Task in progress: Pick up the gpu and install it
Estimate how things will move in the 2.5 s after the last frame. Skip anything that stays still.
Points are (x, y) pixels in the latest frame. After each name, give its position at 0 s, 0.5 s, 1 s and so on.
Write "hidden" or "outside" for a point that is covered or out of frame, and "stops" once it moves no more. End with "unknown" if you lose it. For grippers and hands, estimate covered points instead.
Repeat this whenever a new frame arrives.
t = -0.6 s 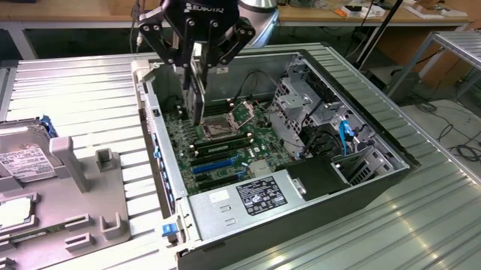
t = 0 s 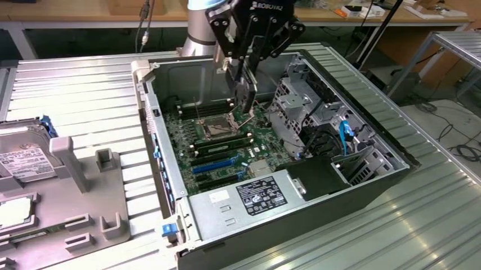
graphics card: (240, 79) (249, 77) stops

